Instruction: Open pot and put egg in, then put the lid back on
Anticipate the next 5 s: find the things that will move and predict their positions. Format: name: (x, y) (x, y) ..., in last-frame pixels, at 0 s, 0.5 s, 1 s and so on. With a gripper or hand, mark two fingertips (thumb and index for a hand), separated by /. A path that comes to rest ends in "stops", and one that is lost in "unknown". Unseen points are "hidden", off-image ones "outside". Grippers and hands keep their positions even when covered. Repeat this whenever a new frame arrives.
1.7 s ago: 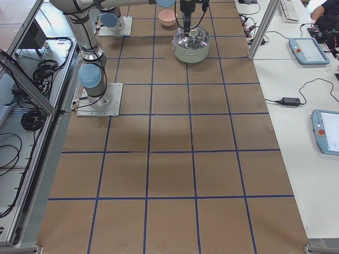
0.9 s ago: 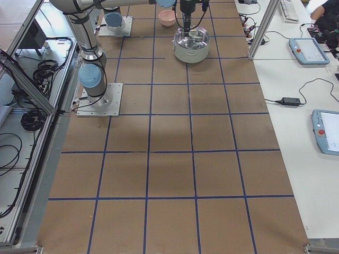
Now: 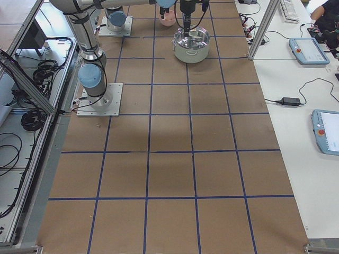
robot's left gripper: (167, 13)/(163, 19) (168, 15)/(163, 20) (169, 16)/(162, 21) (172, 16)/(164, 20) (173, 17)/(165, 22) (173, 18)/(165, 22) (173, 19)/(165, 23) (172, 19)/(165, 23) stops
robot's right gripper: (187, 25)/(187, 36) (188, 25)/(187, 36) (187, 25)/(187, 36) (187, 25)/(187, 36) (187, 25)/(187, 36) (187, 25)/(187, 36) (187, 25)/(187, 36) (189, 21)/(190, 32) (199, 18)/(200, 27) (200, 16)/(203, 25) (200, 28)/(203, 37)

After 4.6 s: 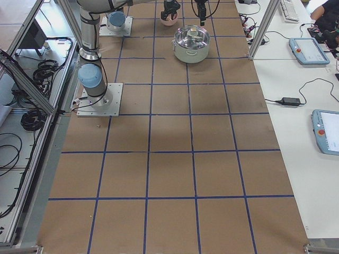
glass pot lid: (192, 36) (192, 36) (192, 36) (192, 36) (192, 36) (192, 33) (193, 28) (188, 29) (183, 35) (180, 38) (180, 38)
robot's left gripper: (172, 20)/(165, 23) (171, 21)/(167, 23) (171, 20)/(167, 22) (174, 17)/(170, 19) (176, 12)/(173, 15) (178, 8)/(175, 11) (180, 4)/(177, 7) (184, 5)/(183, 8) (190, 11)/(189, 14) (193, 26)/(194, 30) (194, 34)/(194, 38)
robot's right gripper: (200, 17)/(202, 26) (201, 29)/(203, 37) (198, 26)/(200, 34) (195, 27)/(196, 34) (193, 29)/(194, 36) (193, 30)/(194, 35) (193, 21)/(194, 26) (186, 21)/(187, 27) (181, 28)/(182, 34) stops

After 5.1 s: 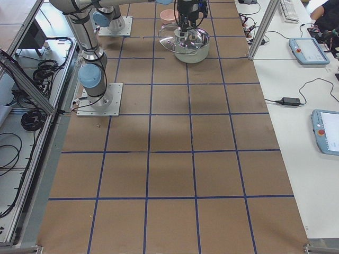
glass pot lid: (181, 38) (181, 37) (183, 35) (187, 33) (191, 30) (191, 32) (192, 34) (193, 36) stops
human hand: outside outside outside outside outside outside outside (301, 3)/(301, 1) (302, 8)/(300, 4) (303, 12)/(300, 9) outside
robot's left gripper: (194, 33)/(194, 37) (194, 18)/(196, 25) outside/(187, 4) outside outside outside outside outside outside outside outside
robot's right gripper: (181, 29)/(182, 36) (181, 29)/(182, 35) (181, 27)/(182, 33) (188, 27)/(190, 32) (191, 23)/(193, 27) (190, 24)/(192, 29) (191, 29)/(193, 34) stops

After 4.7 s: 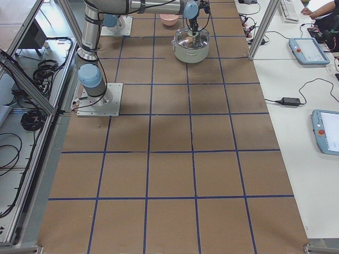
human hand: (303, 14)/(301, 12) outside outside outside outside outside outside outside outside outside (318, 28)/(315, 26)
robot's right gripper: (193, 30)/(194, 35) (193, 30)/(195, 34) (193, 30)/(195, 34) (193, 30)/(195, 35) (193, 30)/(195, 35) (193, 30)/(195, 35) (192, 28)/(195, 34) (189, 22)/(192, 29) (179, 26)/(182, 35) (175, 27)/(177, 37) (176, 25)/(178, 36)

